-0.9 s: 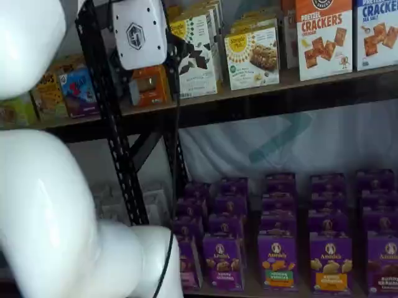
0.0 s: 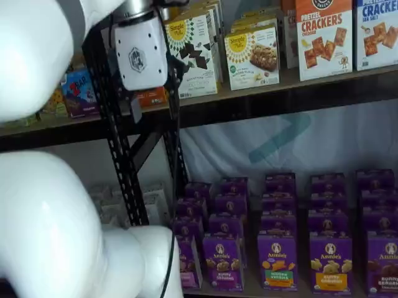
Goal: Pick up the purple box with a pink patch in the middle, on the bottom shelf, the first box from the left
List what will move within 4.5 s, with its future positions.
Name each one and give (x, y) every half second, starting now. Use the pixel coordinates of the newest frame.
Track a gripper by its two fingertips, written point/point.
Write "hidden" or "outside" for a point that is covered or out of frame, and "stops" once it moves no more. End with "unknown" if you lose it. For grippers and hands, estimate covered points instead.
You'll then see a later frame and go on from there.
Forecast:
gripper: (139, 117)/(173, 114) (147, 146)/(179, 145) (154, 180)/(185, 180) (162, 220)/(190, 220) (164, 249)/(190, 247) (157, 259)/(181, 260) (153, 262)/(177, 263) (156, 255)/(178, 256) (163, 245)/(184, 246) (164, 235)/(184, 235)

